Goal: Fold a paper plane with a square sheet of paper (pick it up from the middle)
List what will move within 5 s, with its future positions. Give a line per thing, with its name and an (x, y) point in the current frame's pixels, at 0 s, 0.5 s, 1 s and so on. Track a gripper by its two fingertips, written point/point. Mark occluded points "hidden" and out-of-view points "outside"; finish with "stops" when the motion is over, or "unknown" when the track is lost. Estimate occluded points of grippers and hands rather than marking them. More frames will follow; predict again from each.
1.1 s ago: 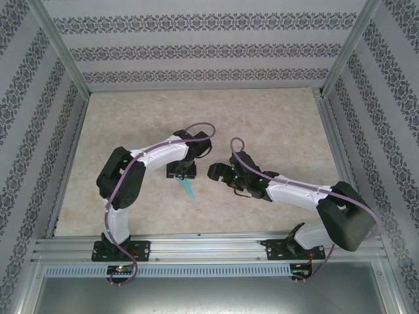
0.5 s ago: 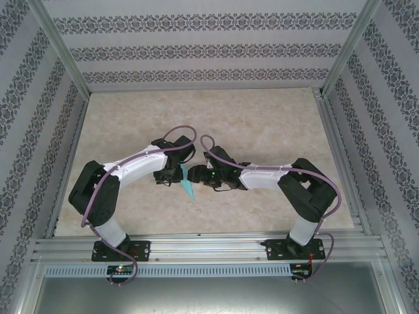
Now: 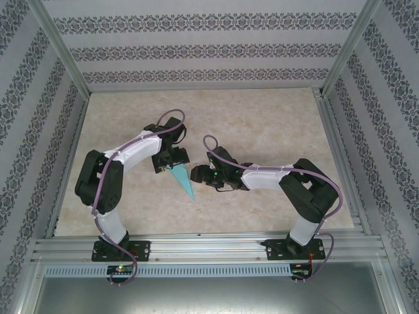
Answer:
robot's left gripper: (164, 170)/(183, 164) (164, 176)/(177, 171) (163, 180)/(171, 177) (162, 182)/(169, 179) (161, 183)/(168, 181) (160, 185)/(167, 183) (160, 185)/(167, 183) (160, 186)/(166, 184) (160, 185)/(167, 183) (160, 184)/(167, 182) (161, 181)/(168, 179)
robot's right gripper: (192, 177)/(204, 180) (189, 179)/(201, 182) (183, 180)/(194, 182) (177, 181)/(188, 182) (179, 183)/(190, 183) (175, 177)/(187, 177) (175, 180)/(187, 180) (175, 184)/(187, 184) (176, 191)/(188, 189) (182, 188)/(190, 186) (182, 187)/(188, 185)

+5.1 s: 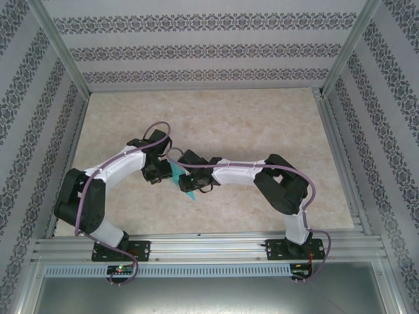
turquoise paper plane: (179, 177) (198, 163) (208, 156) stops
robot's left gripper: (161, 180)/(168, 178) (150, 176)/(159, 172) (146, 178)/(156, 173) (146, 178)/(156, 172) (147, 178)/(157, 173) (148, 178)/(158, 173) (146, 178)/(159, 171) (124, 166)/(148, 157) (110, 157)/(134, 151) (113, 154)/(136, 150) (119, 149)/(142, 147)
robot's right gripper: (183, 186)/(188, 185) (196, 168)/(197, 168) (209, 164)/(211, 164) (206, 168)/(213, 168) (205, 168)/(214, 168) (204, 167)/(216, 167) (213, 153)/(229, 153) (280, 152)/(305, 158) (277, 157)/(301, 160) (264, 146)/(286, 144) (268, 150)/(290, 149)

